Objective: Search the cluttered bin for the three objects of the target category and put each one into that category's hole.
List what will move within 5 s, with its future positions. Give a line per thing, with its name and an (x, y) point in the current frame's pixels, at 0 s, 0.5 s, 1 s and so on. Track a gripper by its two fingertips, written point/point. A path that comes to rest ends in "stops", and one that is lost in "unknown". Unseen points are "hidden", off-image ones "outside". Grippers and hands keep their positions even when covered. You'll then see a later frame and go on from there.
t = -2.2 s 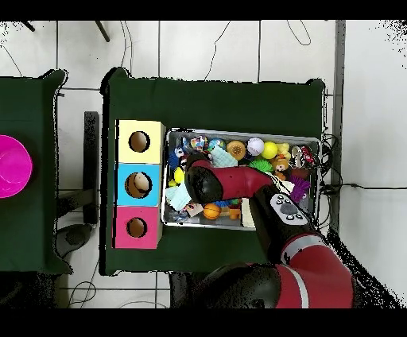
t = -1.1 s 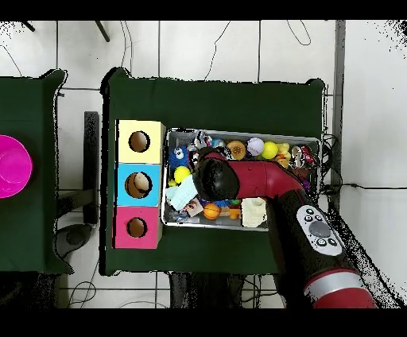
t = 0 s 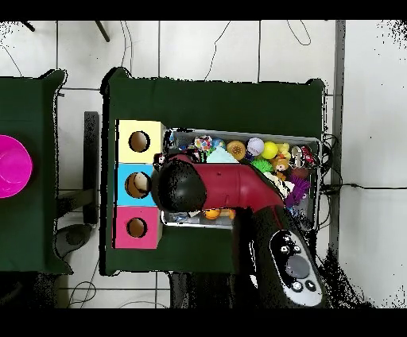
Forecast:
small clear bottle with blue label: (174, 142) (152, 155) (150, 172) (156, 187) hidden hidden hidden hidden hidden hidden hidden
gripper: (181, 151)/(187, 150) (156, 163)/(162, 161) (151, 179)/(158, 178) (162, 200)/(168, 199) (165, 205)/(170, 206) (162, 206)/(168, 206) (154, 203)/(159, 204) (151, 203)/(157, 204) (146, 205)/(152, 205) (135, 203)/(140, 204) (125, 203)/(131, 204)

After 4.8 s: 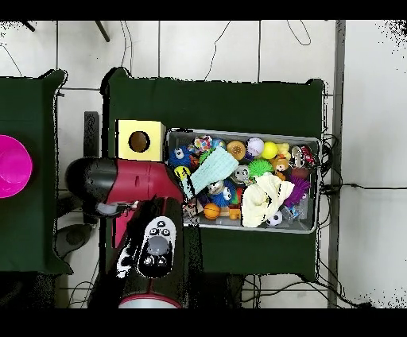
gripper: (128, 203)/(134, 204) (121, 199)/(127, 200) (121, 189)/(126, 190) (130, 179)/(135, 180) (140, 176)/(146, 177) (143, 186)/(149, 187) (145, 193)/(151, 194) (143, 195)/(148, 196) (134, 195)/(140, 196) stops

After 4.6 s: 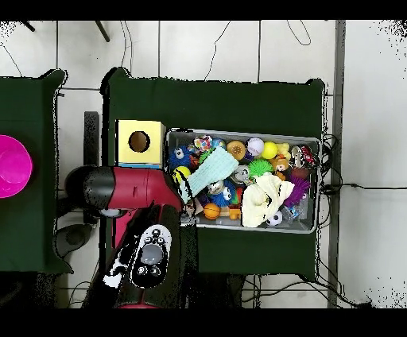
gripper: (134, 196)/(140, 197) (134, 197)/(140, 198) (135, 198)/(140, 199) (131, 198)/(144, 201) (130, 200)/(143, 202) (136, 195)/(150, 197) (154, 183)/(168, 185) (178, 174)/(192, 176) (208, 171)/(221, 173) (252, 178)/(266, 181) (284, 191)/(298, 196)

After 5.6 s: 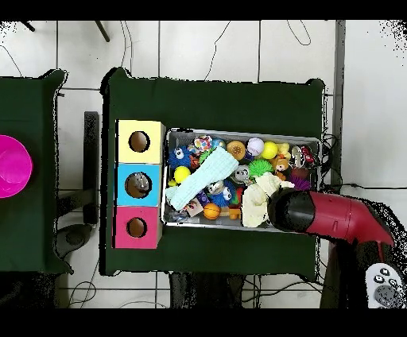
gripper: (292, 198)/(306, 202) (286, 196)/(299, 200) (279, 201)/(291, 203) (275, 205)/(287, 207) (282, 201)/(294, 203) (293, 194)/(306, 198) (289, 195)/(301, 199) (278, 199)/(290, 202) (275, 197)/(287, 199) (284, 191)/(297, 194) (291, 193)/(304, 196)

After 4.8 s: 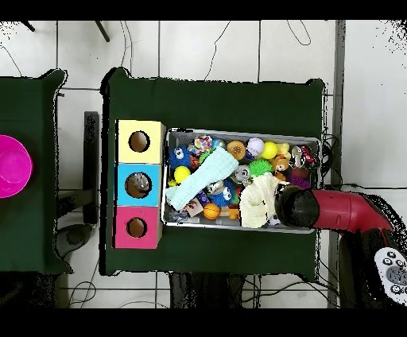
gripper: (289, 190)/(302, 193) (295, 198)/(308, 200) (304, 207)/(317, 210) (308, 214)/(321, 217) (304, 220)/(316, 224) (292, 216)/(304, 220) (286, 213)/(298, 216) (283, 210)/(295, 212) (287, 210)/(298, 211) (290, 211)/(296, 212) (290, 210)/(297, 211)

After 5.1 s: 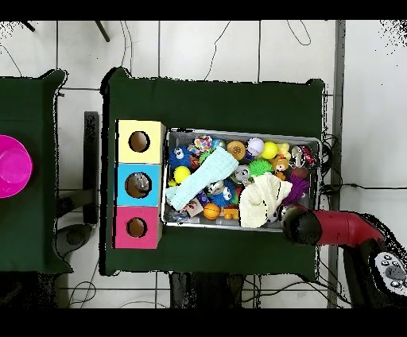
gripper: (291, 210)/(298, 211) (297, 206)/(304, 207) (291, 195)/(298, 196) (278, 185)/(286, 186) (262, 175)/(269, 177) (246, 167)/(253, 169) (228, 163)/(236, 164) (207, 159)/(215, 160) (185, 155)/(193, 156) (167, 153)/(176, 154) (160, 152)/(168, 154)

